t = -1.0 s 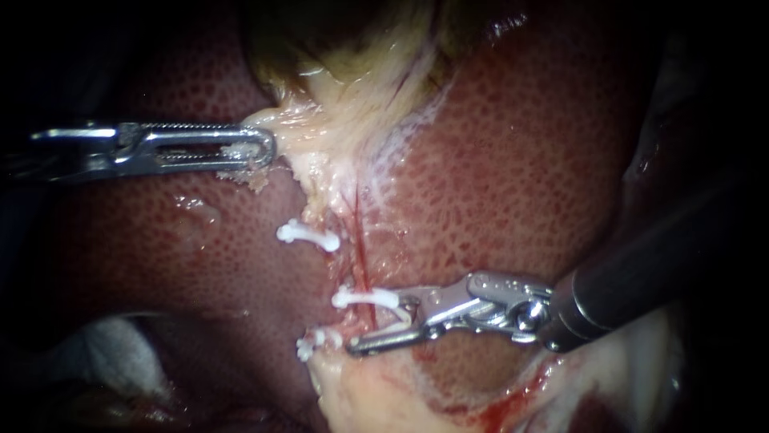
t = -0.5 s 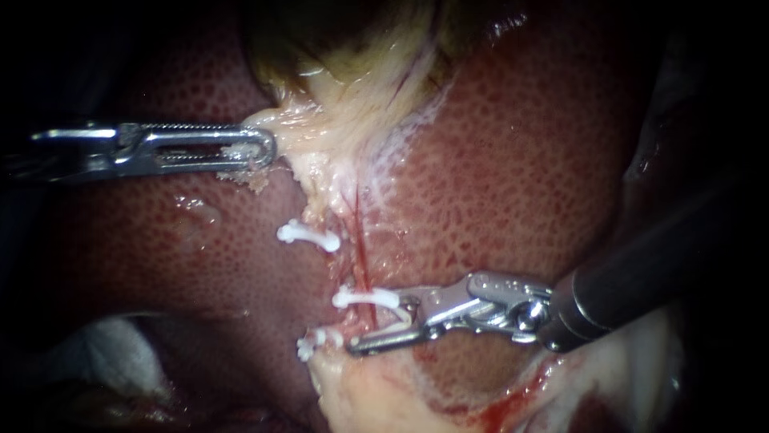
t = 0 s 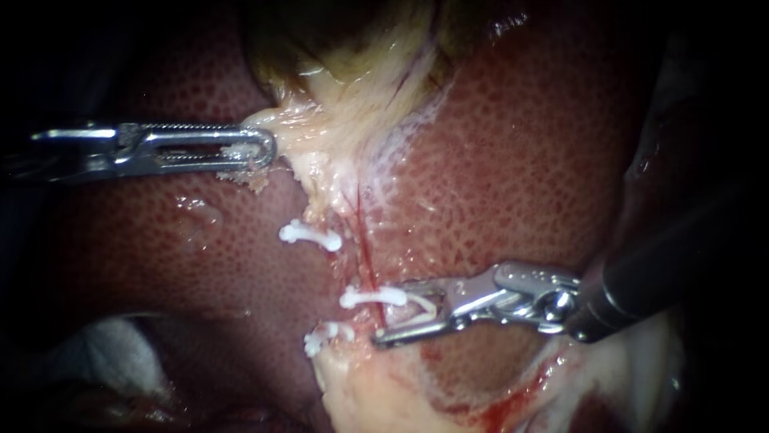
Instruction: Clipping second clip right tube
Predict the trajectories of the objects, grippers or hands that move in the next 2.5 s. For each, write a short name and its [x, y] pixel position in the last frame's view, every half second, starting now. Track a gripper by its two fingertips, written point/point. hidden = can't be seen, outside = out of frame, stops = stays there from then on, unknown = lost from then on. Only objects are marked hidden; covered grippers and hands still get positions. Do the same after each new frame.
white surgical clip: [410, 310] [437, 273] [399, 271] [372, 289] [358, 301] [350, 309]
right gripper: [386, 291]/[374, 340] [407, 256]/[400, 303] [372, 254]/[362, 300] [344, 270]/[333, 319] [327, 287]/[321, 325] [316, 301]/[315, 327]

